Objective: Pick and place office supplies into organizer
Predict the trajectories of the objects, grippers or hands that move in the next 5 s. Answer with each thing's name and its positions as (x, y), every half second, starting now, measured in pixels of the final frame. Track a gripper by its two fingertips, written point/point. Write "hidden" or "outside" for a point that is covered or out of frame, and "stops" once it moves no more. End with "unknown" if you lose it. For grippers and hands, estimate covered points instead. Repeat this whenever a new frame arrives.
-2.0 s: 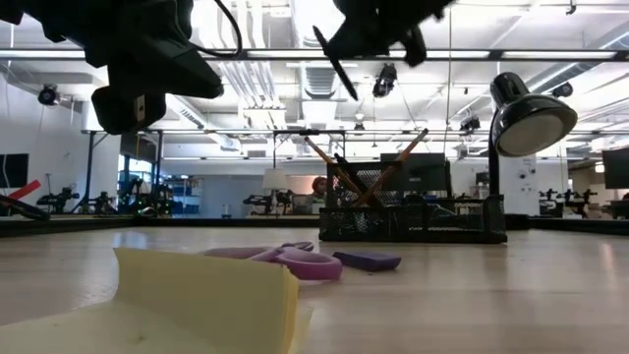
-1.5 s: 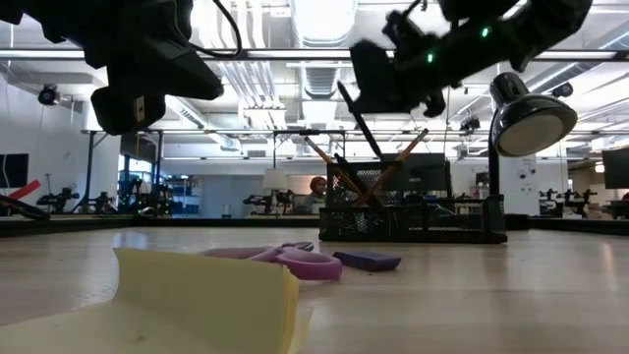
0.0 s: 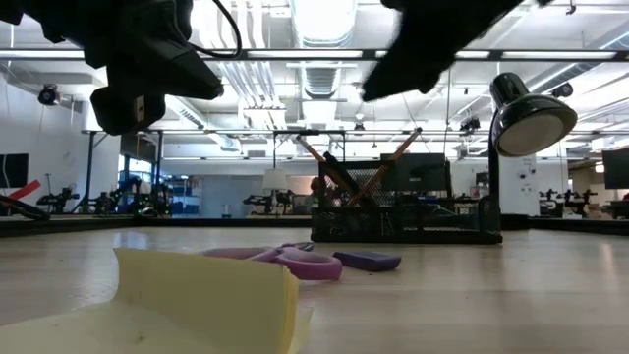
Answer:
purple eraser: (367, 261) (367, 261) (367, 261) (367, 261) (370, 261) (368, 248) (351, 188) (350, 179) (360, 205) (368, 225) (368, 225)
robot's left gripper: (214, 92)/(215, 87) (213, 92)/(213, 87) (189, 126)/(188, 123) (177, 143)/(177, 140) (175, 146)/(174, 144) (175, 147)/(175, 144) (176, 147)/(175, 144) (177, 147)/(177, 145) (178, 147)/(178, 145) (184, 150)/(184, 147) (185, 149)/(185, 146)
robot's right gripper: (358, 94)/(360, 102) (371, 184)/(386, 186) (352, 212)/(373, 210) (340, 233)/(370, 235) (355, 261)/(383, 261) (361, 273)/(378, 271) (356, 248)/(360, 247) (363, 126)/(366, 125) (362, 137)/(362, 137) (349, 186)/(349, 186) (327, 171)/(313, 161)

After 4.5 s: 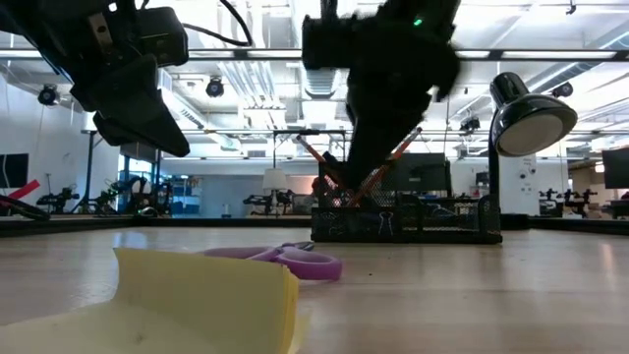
pink-handled scissors: (275, 261) (275, 261) (275, 261) (272, 260) (261, 256) (261, 256) (262, 255) (276, 254) (268, 234) (287, 112) (346, 105)
robot's left gripper: (184, 150)/(184, 147) (185, 149)/(185, 146) (194, 136)/(195, 133) (194, 136)/(195, 133) (194, 137)/(194, 134) (193, 138)/(194, 134) (194, 138)/(194, 134) (195, 138)/(196, 135) (196, 134)/(197, 130) (197, 65)/(198, 62) (191, 30)/(191, 27)
robot's right gripper: (349, 186)/(349, 186) (327, 171)/(313, 161) (302, 232)/(274, 219) (307, 243)/(275, 237) (306, 232)/(278, 224) (311, 250)/(272, 243) (284, 260)/(251, 248) (274, 277)/(252, 270) (239, 252)/(236, 251) (229, 79)/(233, 80) (337, 66)/(342, 66)

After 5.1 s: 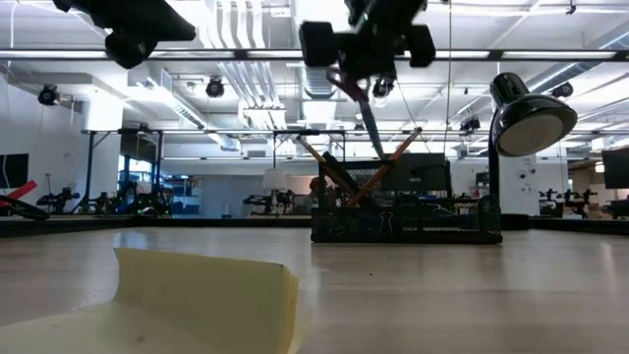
pink-handled scissors: (359, 110) (356, 143) (341, 167) (333, 165) (333, 165) (333, 165) hidden hidden hidden hidden (333, 165)
yellow sticky note pad: (167, 310) (167, 310) (167, 310) (167, 310) (167, 310) (159, 311) (119, 320) (79, 328) (194, 303) (314, 241) (444, 84)
robot's left gripper: (192, 33)/(191, 30) (198, 59)/(198, 57) (201, 72)/(201, 70) (201, 62)/(201, 59) (181, 60)/(180, 55) (182, 37)/(181, 29) outside outside outside outside (50, 37)/(37, 26)
robot's right gripper: (344, 79)/(349, 79) (342, 110)/(347, 110) (321, 135)/(331, 135) (301, 122)/(323, 121) (327, 91)/(341, 122) (334, 16)/(346, 97) (114, 187)/(222, 220) outside/(220, 332) outside (346, 173)/(347, 173) (443, 87)/(443, 87)

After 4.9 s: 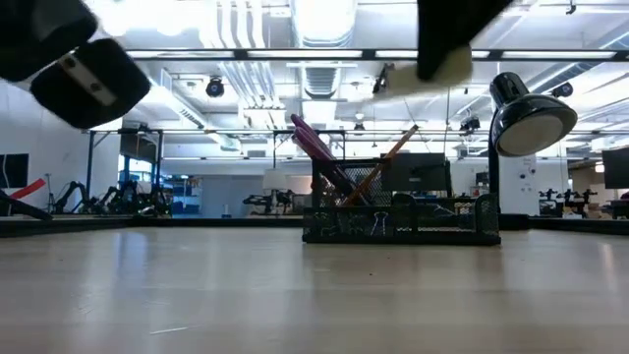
yellow sticky note pad: (425, 75) (524, 122) (462, 172) (447, 203) (448, 230) stops
robot's left gripper: (18, 40)/(3, 27) (171, 2)/outside outside outside (221, 21)/(221, 17) (172, 13)/(170, 9) (137, 49)/(136, 46) outside outside outside outside
robot's right gripper: (424, 76)/(424, 76) (521, 116)/(521, 116) (480, 169)/(480, 169) (463, 199)/(463, 199) (450, 208)/(469, 207) (349, 124)/(370, 133) (317, 71)/(340, 89) outside outside outside outside

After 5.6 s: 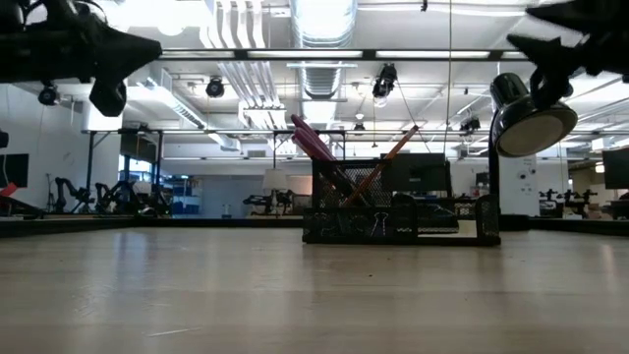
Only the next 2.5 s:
robot's left gripper: (163, 58)/(162, 55) (166, 90)/(167, 88) (169, 107)/(170, 105) (171, 116)/(171, 114) (172, 122)/(172, 120) (172, 123)/(172, 121)
robot's right gripper: (523, 12)/(507, 35) (509, 66)/(498, 86) (506, 84)/(496, 102) stops

